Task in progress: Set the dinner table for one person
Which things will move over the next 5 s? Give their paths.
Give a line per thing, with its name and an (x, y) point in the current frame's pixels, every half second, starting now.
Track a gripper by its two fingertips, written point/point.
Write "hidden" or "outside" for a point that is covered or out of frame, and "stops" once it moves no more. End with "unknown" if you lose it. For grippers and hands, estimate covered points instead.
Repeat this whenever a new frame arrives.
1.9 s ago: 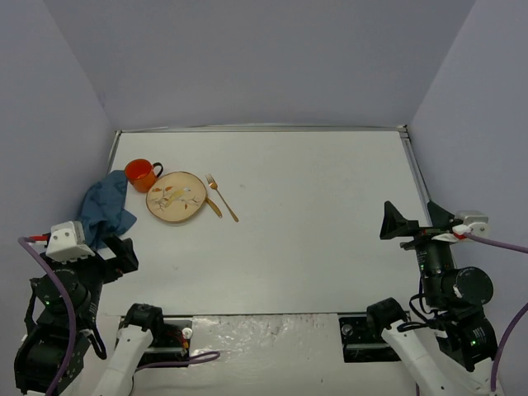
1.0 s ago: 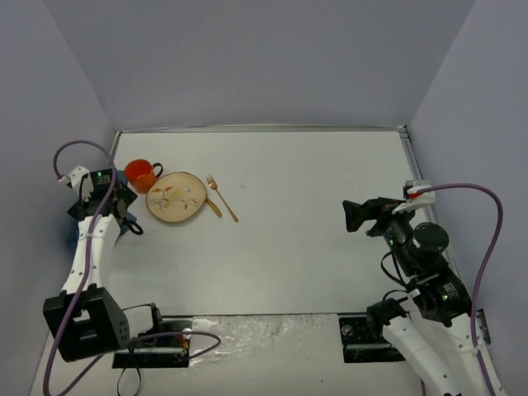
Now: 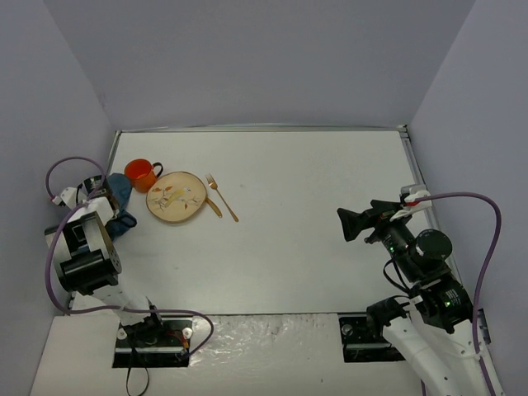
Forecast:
blue patterned cloth placemat: (104, 211) (99, 195) (204, 192) (285, 241) (300, 223) (299, 248) (299, 248) (299, 248) (299, 246) (286, 219) (272, 203)
robot's left gripper: (98, 230)/(99, 227) (89, 188)/(90, 187) (187, 184)/(187, 184) (276, 241)/(277, 241) (289, 217)/(289, 217) (232, 242)/(258, 254) (208, 252)/(233, 251) (214, 247)/(236, 245) (232, 242)/(248, 241) (247, 239)/(247, 239) (228, 200)/(228, 200)
robot's right gripper: (339, 209)/(369, 201) (338, 208)/(367, 199) (340, 197)/(370, 189) (341, 194)/(372, 190) (344, 194)/(375, 191) (324, 199)/(353, 198) (308, 197)/(334, 195) (308, 196)/(329, 193) (304, 196)/(316, 194) (310, 170)/(310, 170) (339, 145)/(339, 145)

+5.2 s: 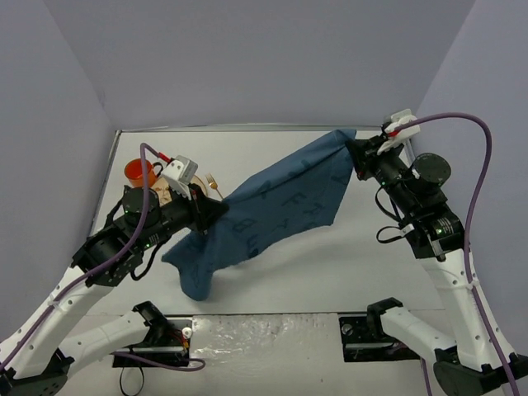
blue patterned cloth placemat: (264, 211) (264, 211) (264, 211) (268, 226) (272, 249) stops
robot's left gripper: (227, 206)/(227, 206) (253, 251)/(253, 251) (236, 208)/(236, 208) (252, 269)/(256, 270) (218, 235)/(244, 237) (222, 231)/(243, 232) (245, 216)/(263, 216) (246, 218)/(260, 219) (253, 220)/(253, 220) (245, 222)/(245, 222) (238, 216)/(238, 216)
robot's right gripper: (350, 141)/(350, 141) (343, 190)/(343, 190) (343, 159)/(343, 159) (345, 212)/(348, 213) (338, 210)/(359, 216) (330, 214)/(349, 218) (329, 214)/(348, 219) (330, 214)/(349, 219) (330, 214)/(349, 219) (327, 219)/(346, 224) (326, 218)/(340, 222)

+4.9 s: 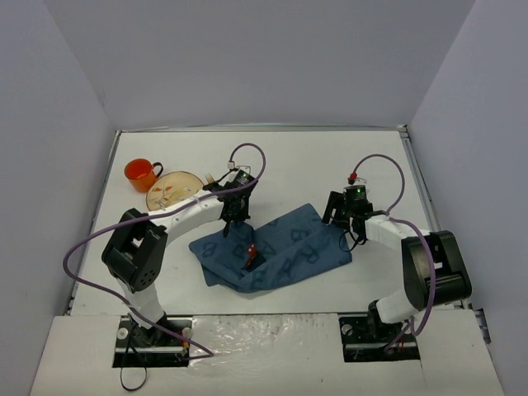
blue patterned cloth placemat: (272, 252) (271, 252) (271, 252) (272, 218) (292, 187) (312, 199) (333, 220) (332, 218) (342, 202) (336, 222) (320, 239)
robot's left gripper: (240, 217)/(240, 217) (234, 213)/(234, 213) (228, 213)/(228, 213) (198, 199)/(198, 199) (157, 186)/(157, 186) (170, 193)/(170, 193) (196, 201)/(196, 201) (203, 196)/(203, 196) (189, 192)/(189, 192) (196, 197)/(196, 197) (213, 218)/(213, 218)
robot's right gripper: (325, 218)/(343, 223) (327, 219)/(339, 222) (334, 224)/(334, 224) (354, 171)/(354, 171) (389, 139)/(389, 139) (448, 127)/(448, 127) (458, 138)/(458, 138) (423, 145)/(423, 145) (470, 147)/(470, 147) (469, 140)/(469, 140) (389, 165)/(389, 165)

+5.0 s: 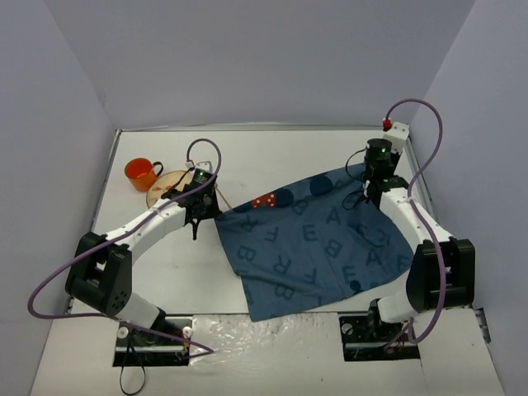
blue patterned cloth placemat: (319, 240) (319, 229) (320, 217) (321, 215) (320, 213) (319, 212) (319, 213) (320, 217) (322, 222) stops
robot's left gripper: (215, 213)/(215, 213) (221, 199)/(221, 199) (224, 201)/(224, 201) (223, 206)/(230, 204) (219, 197)/(243, 192) (235, 221)/(252, 220) (260, 227)/(267, 227) (251, 242)/(257, 242) (250, 249)/(263, 249) (265, 254)/(280, 258) (269, 263)/(283, 267)
robot's right gripper: (386, 162)/(386, 162) (369, 145)/(369, 145) (360, 128)/(360, 128) (348, 126)/(362, 125) (362, 124)/(385, 129) (384, 166)/(395, 173) (388, 181)/(392, 185) (396, 185)/(400, 190) (401, 193)/(409, 202) (398, 199)/(407, 209) (399, 206)/(407, 216)

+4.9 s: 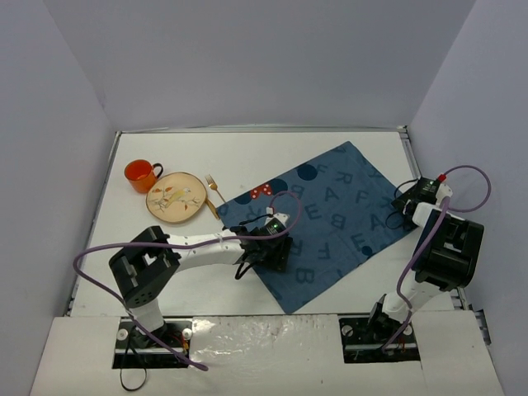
beige painted plate: (176, 197) (176, 197) (176, 197) (176, 197) (176, 197) (176, 197) (176, 198) (175, 208) (205, 194) (271, 198) (323, 202)
robot's left gripper: (269, 263)/(283, 267) (267, 266)/(281, 269) (254, 242)/(282, 247) (169, 227)/(193, 211) (152, 239)/(164, 217) (160, 223)/(166, 209) (163, 212)/(163, 212) (151, 226)/(151, 225) (171, 208)/(171, 208) (267, 196)/(267, 196) (301, 200)/(301, 200)
robot's right gripper: (398, 206)/(406, 216) (401, 209)/(409, 219) (388, 174)/(405, 189) (368, 152)/(388, 167) (342, 169)/(361, 179) (339, 170)/(359, 179) (338, 171)/(358, 178) (338, 171)/(358, 178) (334, 171)/(354, 177) (335, 164)/(356, 169) (336, 166)/(358, 170)

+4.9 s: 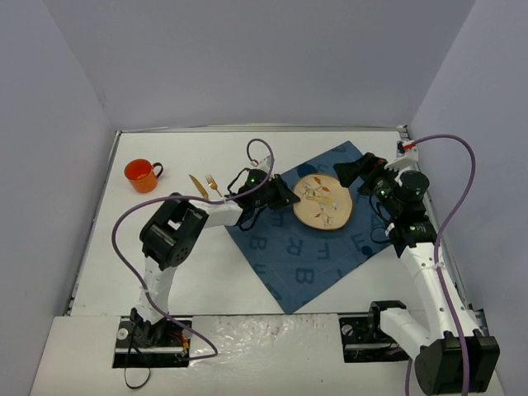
orange mug: (142, 176) (142, 176) (142, 176) (142, 176) (142, 176) (142, 176) (143, 176) (145, 180) (181, 174) (208, 185) (206, 187)
robot's left gripper: (300, 199)/(300, 199) (307, 202)/(307, 202) (305, 207)/(307, 206) (277, 198)/(295, 188) (151, 167)/(176, 154) (120, 184)/(140, 172) (127, 185)/(136, 179) (131, 183)/(131, 183) (159, 174)/(159, 174) (194, 186)/(194, 186) (193, 184)/(193, 184)
robot's right gripper: (336, 165)/(358, 170) (336, 167)/(358, 172) (337, 168)/(359, 172) (337, 169)/(360, 173) (334, 171)/(358, 174) (325, 181)/(349, 181) (322, 184)/(347, 183) (321, 185)/(346, 183) (287, 201)/(311, 190) (233, 206)/(251, 186) (219, 205)/(230, 192)

